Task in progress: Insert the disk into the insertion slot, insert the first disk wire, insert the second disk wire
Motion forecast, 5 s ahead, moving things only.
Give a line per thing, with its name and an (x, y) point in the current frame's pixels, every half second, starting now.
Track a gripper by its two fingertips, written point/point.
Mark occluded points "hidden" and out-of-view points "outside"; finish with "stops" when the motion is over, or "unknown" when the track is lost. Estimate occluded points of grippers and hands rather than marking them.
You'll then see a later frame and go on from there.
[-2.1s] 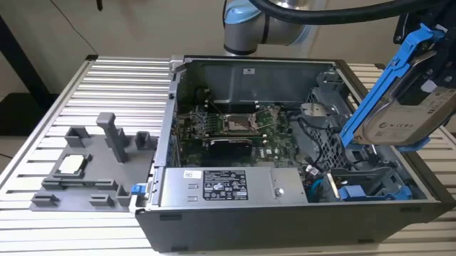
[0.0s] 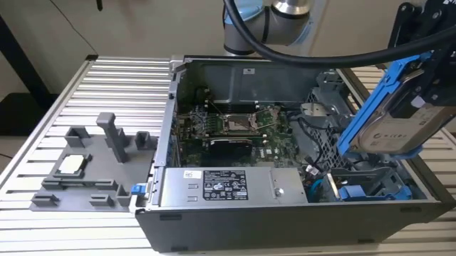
hard disk in blue caddy: (407, 110) (404, 114) (401, 119) (399, 123) (398, 127) (396, 132) (394, 135) (393, 138) (391, 141) (389, 144) (387, 147)
gripper: (388, 102)/(399, 115) (388, 106)/(399, 119) (387, 110)/(398, 123) (386, 114)/(397, 127) (387, 118)/(397, 131) (386, 123)/(397, 136) (385, 126)/(396, 139) (384, 128)/(394, 142) (382, 130)/(392, 144) (381, 133)/(390, 146) (379, 134)/(388, 148)

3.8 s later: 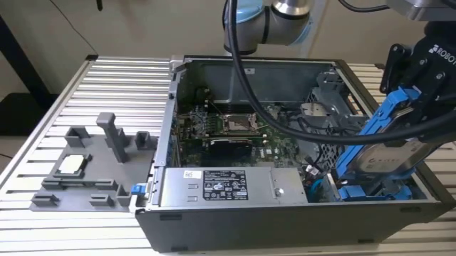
hard disk in blue caddy: (392, 140) (390, 143) (388, 146) (386, 148) (385, 150) (383, 152) (382, 154) (379, 158) (377, 161) (374, 164) (372, 167)
gripper: (383, 130)/(393, 143) (381, 132)/(391, 145) (380, 134)/(389, 147) (378, 135)/(387, 148) (376, 136)/(385, 149) (377, 138)/(385, 151) (375, 142)/(383, 155) (372, 145)/(380, 159) (369, 149)/(376, 162) (366, 153)/(373, 166) (363, 156)/(371, 169)

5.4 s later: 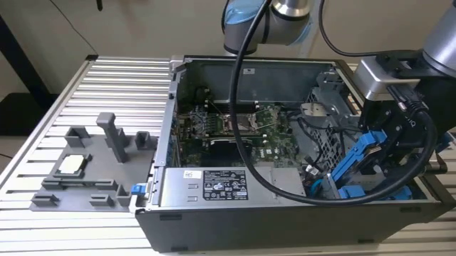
hard disk in blue caddy: (371, 169) (365, 179) (359, 190) stops
gripper: (362, 158)/(370, 171) (363, 158)/(370, 171) (362, 155)/(371, 173) (367, 148)/(377, 166) (371, 143)/(382, 161) (379, 140)/(390, 158) (378, 134)/(388, 152) (380, 134)/(391, 151) (381, 134)/(392, 151) stops

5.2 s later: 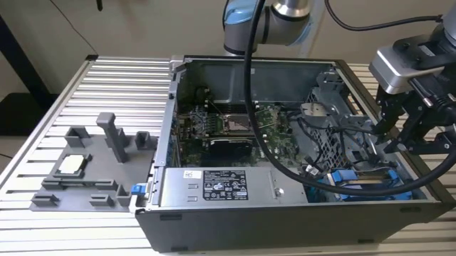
gripper: (381, 131)/(392, 148) (381, 130)/(393, 147) (381, 130)/(393, 147) (381, 131)/(392, 146) (385, 136)/(388, 141) (384, 136)/(388, 141) (384, 136)/(388, 141) (385, 139)/(388, 144) (386, 143)/(389, 148) stops

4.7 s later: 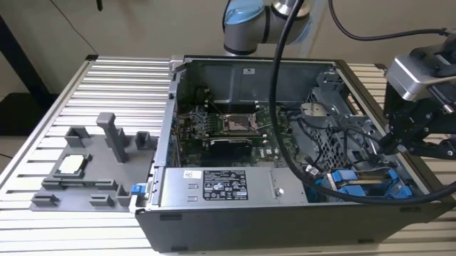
gripper: (387, 144)/(391, 149) (388, 145)/(392, 150) (389, 146)/(392, 150) (388, 147)/(392, 152) (390, 151)/(393, 156) (389, 154)/(392, 159) (386, 156)/(390, 161) (385, 157)/(389, 162) (384, 159)/(387, 164) stops

